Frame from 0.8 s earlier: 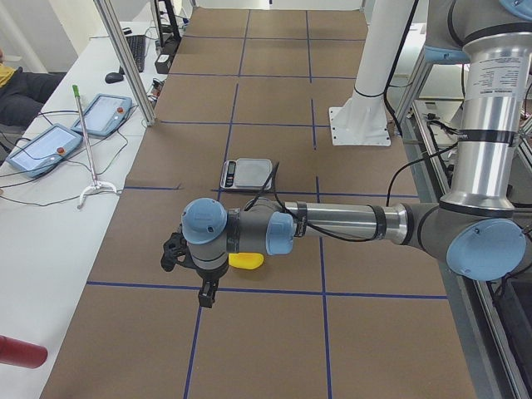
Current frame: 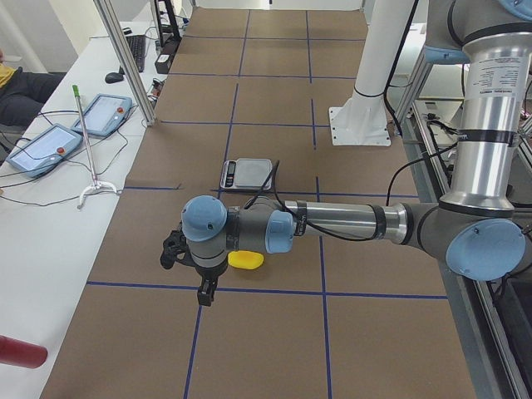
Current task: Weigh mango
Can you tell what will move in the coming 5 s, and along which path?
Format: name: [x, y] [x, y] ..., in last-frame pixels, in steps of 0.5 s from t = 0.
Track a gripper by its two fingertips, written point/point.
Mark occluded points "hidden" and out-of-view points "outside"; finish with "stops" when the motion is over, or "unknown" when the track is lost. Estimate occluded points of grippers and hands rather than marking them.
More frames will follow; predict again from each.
yellow mango: [246, 259] [246, 259] [246, 259] [246, 259] [246, 259] [245, 258] [245, 229] [246, 185] [247, 170] stops
black robot gripper: [205, 305]/[208, 284] [212, 295]/[215, 275] [220, 285]/[223, 266] [227, 276]/[229, 258] [232, 274]/[234, 257] [237, 271]/[239, 256] [240, 240]/[242, 227] [243, 194]/[244, 182] [245, 178]/[246, 167] stops

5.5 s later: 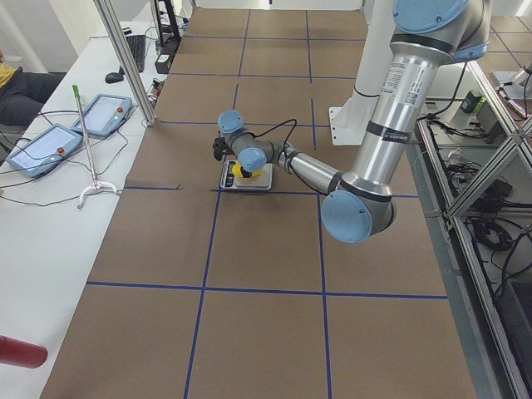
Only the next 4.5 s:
black robot gripper: [247, 177]/[248, 163] [242, 197]/[243, 181] [241, 234]/[242, 216] [241, 273]/[242, 254] [242, 301]/[243, 280] [243, 305]/[245, 284] [243, 307]/[244, 286] [239, 306]/[241, 285] [233, 304]/[236, 283] [228, 301]/[230, 280]

